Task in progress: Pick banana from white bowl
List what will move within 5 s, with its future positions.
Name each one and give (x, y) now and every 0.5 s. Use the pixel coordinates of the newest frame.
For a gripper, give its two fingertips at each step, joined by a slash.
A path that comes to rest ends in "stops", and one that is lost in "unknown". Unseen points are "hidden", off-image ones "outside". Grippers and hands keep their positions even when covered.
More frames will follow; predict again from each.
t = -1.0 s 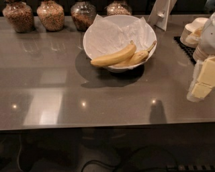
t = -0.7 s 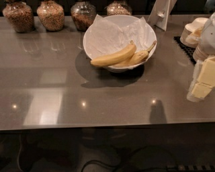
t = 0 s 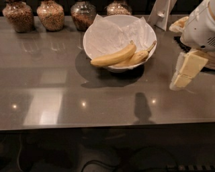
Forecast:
robot gripper: (170, 29)/(173, 88) (148, 16)/(155, 73) (129, 6)/(142, 60) (124, 16)/(137, 59) (120, 27)/(131, 59) (116, 36)/(126, 59) (116, 44)/(124, 60) (115, 44)/(126, 63) (115, 46)/(124, 64) (116, 51)/(122, 62) (116, 51)/(122, 62)

